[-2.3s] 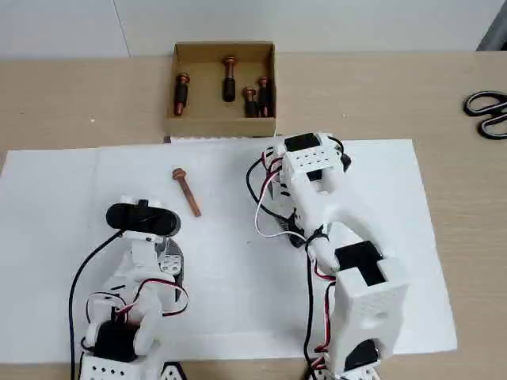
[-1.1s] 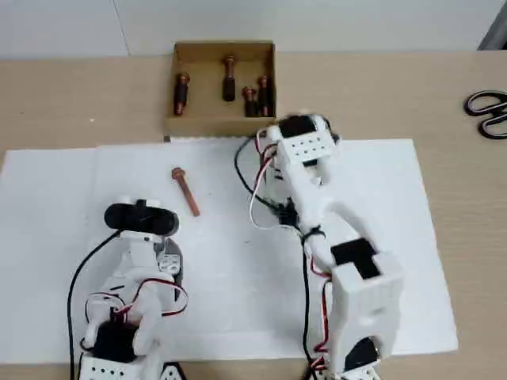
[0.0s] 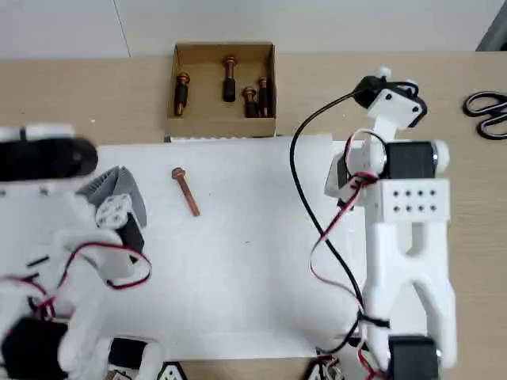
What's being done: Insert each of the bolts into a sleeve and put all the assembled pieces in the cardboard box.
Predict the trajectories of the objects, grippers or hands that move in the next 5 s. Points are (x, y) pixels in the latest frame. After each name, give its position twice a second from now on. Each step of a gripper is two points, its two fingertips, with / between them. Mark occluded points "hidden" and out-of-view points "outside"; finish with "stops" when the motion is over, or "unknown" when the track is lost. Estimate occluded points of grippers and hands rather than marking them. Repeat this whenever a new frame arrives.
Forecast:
copper bolt: (186, 191) (186, 191) (186, 191) (186, 191) (186, 191) (186, 191) (186, 191) (185, 191) (184, 192) (182, 192) (193, 179)
left gripper: (116, 167)/(124, 168) (133, 169)/(142, 170) (148, 173)/(160, 173) (161, 178)/(177, 177) (166, 181)/(185, 177) (165, 183)/(186, 177) (167, 185)/(186, 178) (169, 185)/(185, 179) (170, 185)/(184, 180) (170, 187)/(183, 182) (183, 171)/(196, 168)
right gripper: (358, 186)/(373, 187) (358, 225)/(373, 226) (360, 244)/(375, 245) (365, 249)/(380, 251) (366, 250)/(381, 252) (365, 248)/(380, 250) (365, 247)/(380, 249) (365, 247)/(380, 249) (365, 247)/(380, 249) (365, 247)/(380, 249) (369, 235)/(385, 236)

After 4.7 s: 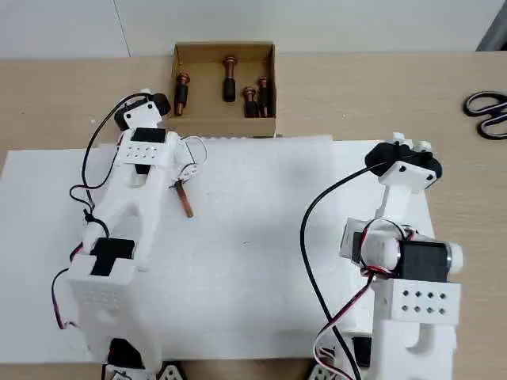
copper bolt: (181, 192) (201, 170) (155, 192) (109, 214) (92, 224) (136, 220) (186, 218) (213, 221) (208, 220) stops
left gripper: (171, 187)/(183, 183) (192, 160)/(204, 158) (145, 184)/(161, 183) (99, 209)/(117, 208) (82, 218)/(101, 217) (127, 211)/(143, 209) (177, 208)/(192, 207) (203, 209)/(219, 210) (193, 205)/(209, 203) stops
right gripper: (365, 247)/(380, 249) (372, 226)/(388, 227) (359, 230)/(375, 228) (346, 234)/(362, 229) (316, 234)/(332, 227) (271, 246)/(285, 237) (246, 259)/(257, 249) (236, 264)/(247, 254) stops

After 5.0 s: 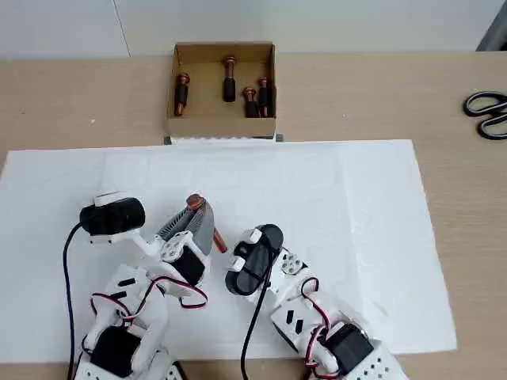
copper bolt: (208, 223) (217, 218) (219, 225) (223, 229) (231, 236) (238, 245) (242, 250) (242, 254) hidden hidden hidden
left gripper: (191, 207)/(206, 203) (198, 203)/(214, 198) (201, 210)/(216, 205) (207, 214)/(222, 210) (215, 222)/(231, 219) (224, 234)/(240, 232) (228, 239)/(243, 238) (227, 240)/(246, 242) (221, 230)/(235, 233) (215, 221)/(224, 223) (191, 219)/(199, 221)
right gripper: (235, 264)/(246, 254) (233, 265)/(244, 255) (233, 265)/(244, 255) (233, 264)/(244, 254) (240, 259)/(251, 249) (237, 261)/(248, 251) (237, 260)/(248, 250) (236, 261)/(247, 251) (236, 262)/(247, 251) (236, 262)/(247, 252) (266, 243)/(279, 235)

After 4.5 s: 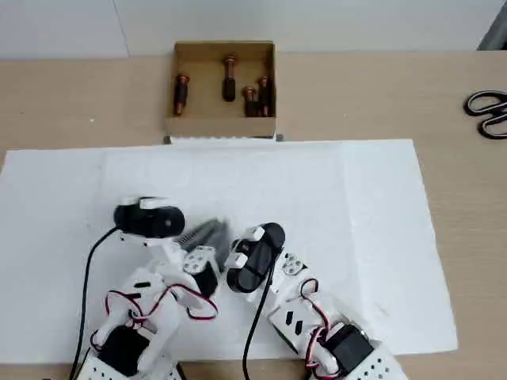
copper bolt: hidden hidden hidden (325, 196) (319, 143) (295, 99) (269, 72) (253, 82) (244, 88) (240, 93) (237, 98)
left gripper: (215, 221)/(224, 223) (191, 219)/(199, 221) (167, 217)/(175, 218) (162, 217)/(170, 218) stops
right gripper: (236, 262)/(247, 252) (266, 243)/(279, 235) (297, 224)/(311, 219) (308, 199)/(323, 194) (303, 141)/(320, 136) (283, 101)/(298, 95) (261, 75)/(275, 70) (246, 84)/(259, 79) (246, 87)/(260, 83) (257, 87)/(273, 82) (267, 86)/(285, 82)

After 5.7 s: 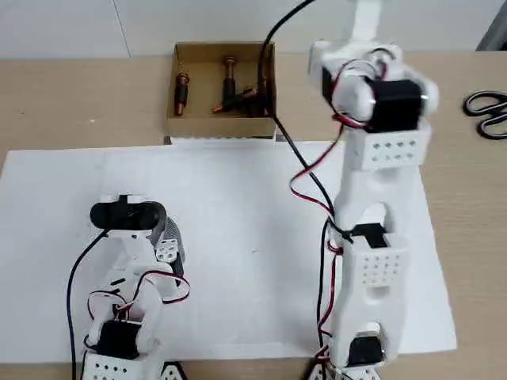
right gripper: (332, 71)/(349, 70) (370, 114)/(387, 115) (365, 178)/(380, 179) (346, 202)/(358, 201) (330, 224)/(339, 222) (325, 236)/(333, 233) stops

